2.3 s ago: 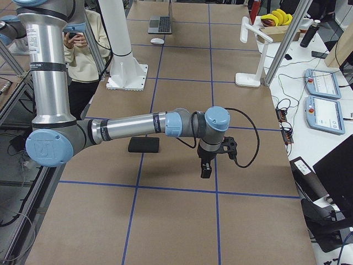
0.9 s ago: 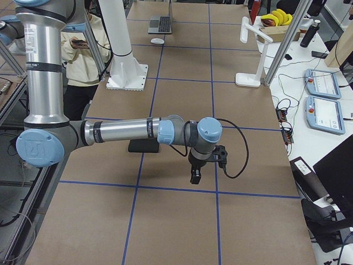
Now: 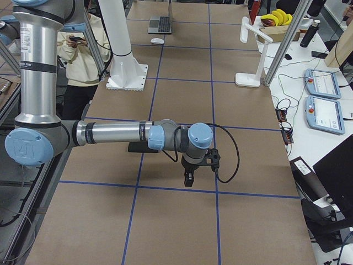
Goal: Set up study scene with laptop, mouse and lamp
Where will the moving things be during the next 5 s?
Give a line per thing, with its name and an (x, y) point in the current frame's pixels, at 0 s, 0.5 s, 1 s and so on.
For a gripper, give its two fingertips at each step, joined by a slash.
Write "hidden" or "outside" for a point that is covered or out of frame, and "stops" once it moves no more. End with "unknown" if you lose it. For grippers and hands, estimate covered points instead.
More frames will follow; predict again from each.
grey open laptop: (161, 23) (161, 23) (161, 23) (161, 23) (162, 21) (174, 21) (188, 22) (198, 24) (199, 30) (202, 37) (205, 44)
robot's left gripper: outside outside outside/(171, 0) outside/(173, 2) (171, 3)/(172, 3) (177, 3)/(177, 3) (188, 1)/(189, 2) outside (211, 2)/(211, 2) (212, 10)/(213, 10) (218, 16)/(219, 16)
robot's right gripper: (187, 164)/(187, 183) (187, 164)/(187, 183) (186, 166)/(186, 184) (186, 164)/(187, 183) (186, 164)/(187, 182) (186, 162)/(187, 181) (185, 162)/(186, 180) (178, 161)/(177, 180) (175, 162)/(174, 181) stops

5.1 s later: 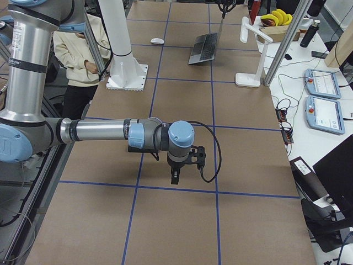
grey open laptop: (206, 46) (207, 49) (210, 54) (212, 59) (215, 64) (219, 67) (224, 69) stops
robot's left gripper: (220, 17)/(220, 17) (223, 24)/(224, 24) (228, 32)/(229, 32) (228, 36)/(229, 36) (230, 40)/(231, 40) (234, 41)/(235, 40) (228, 39)/(236, 37) (220, 22)/(231, 20) (221, 8)/(230, 5) (211, 5)/(217, 3) outside

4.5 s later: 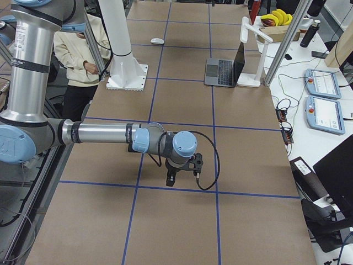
black mouse pad: (144, 145) (144, 145) (144, 145) (144, 145) (144, 145) (144, 145) (144, 145) (144, 144) (147, 142) (150, 138) (177, 115)
robot's left gripper: (211, 6)/(217, 3) outside outside outside outside outside outside stops
robot's right gripper: (171, 163)/(169, 182) (171, 165)/(168, 183) (172, 165)/(169, 183) (169, 153)/(165, 171) (160, 139)/(156, 154) (149, 135)/(147, 150) (143, 139)/(142, 152) (141, 142)/(140, 152) (140, 148)/(140, 148) (146, 138)/(146, 138) (172, 112)/(172, 112)

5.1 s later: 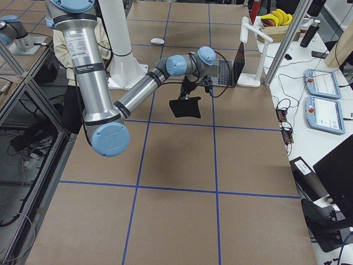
black mouse pad: (185, 108) (194, 95) (204, 87) (211, 89) (214, 93) (215, 100) stops
robot's left gripper: outside outside outside outside outside outside outside/(198, 0) (186, 8)/(189, 10) (179, 19)/(182, 23) (170, 31)/(171, 36) (162, 38)/(161, 43)
robot's right gripper: (179, 101)/(179, 102) (191, 82)/(191, 82) (198, 81)/(198, 81) (206, 80)/(206, 80) (211, 80)/(211, 85) (207, 86)/(208, 97) (202, 104)/(202, 115) (197, 124)/(200, 136) (192, 139)/(196, 152) (189, 145)/(196, 158) (189, 145)/(196, 158)

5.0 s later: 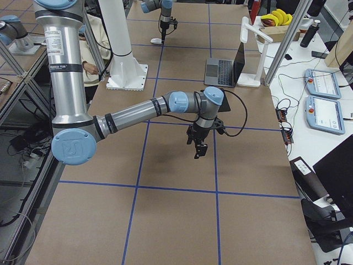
white computer mouse: (157, 41) (157, 41) (158, 40) (157, 39) (167, 45) (180, 55) (192, 66) hidden hidden hidden hidden
robot's left gripper: (162, 38)/(161, 43) (158, 37)/(157, 43) (158, 39)/(157, 43) (157, 38)/(156, 42) (168, 45)/(167, 48) (182, 54)/(181, 57) (192, 65)/(192, 69) (200, 79)/(201, 83) (206, 83)/(207, 88) (210, 82)/(212, 87) (208, 78)/(209, 84)
robot's right gripper: (189, 145)/(196, 158) (189, 145)/(196, 158) (189, 145)/(196, 158) (189, 144)/(197, 158) (190, 143)/(197, 156) (189, 140)/(196, 154) (190, 135)/(196, 150) (192, 134)/(197, 149) stops

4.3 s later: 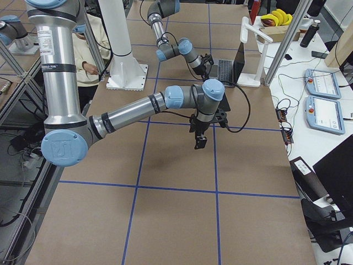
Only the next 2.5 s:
robot's left gripper: (210, 82)/(211, 87) (209, 79)/(211, 86) (200, 68)/(201, 74) (187, 42)/(187, 48) (195, 21)/(195, 29) (201, 5)/(200, 12)
robot's right gripper: (191, 133)/(196, 148) (192, 133)/(197, 148) (193, 134)/(198, 150) (200, 134)/(202, 150) (203, 136)/(204, 151) (204, 142)/(205, 158)

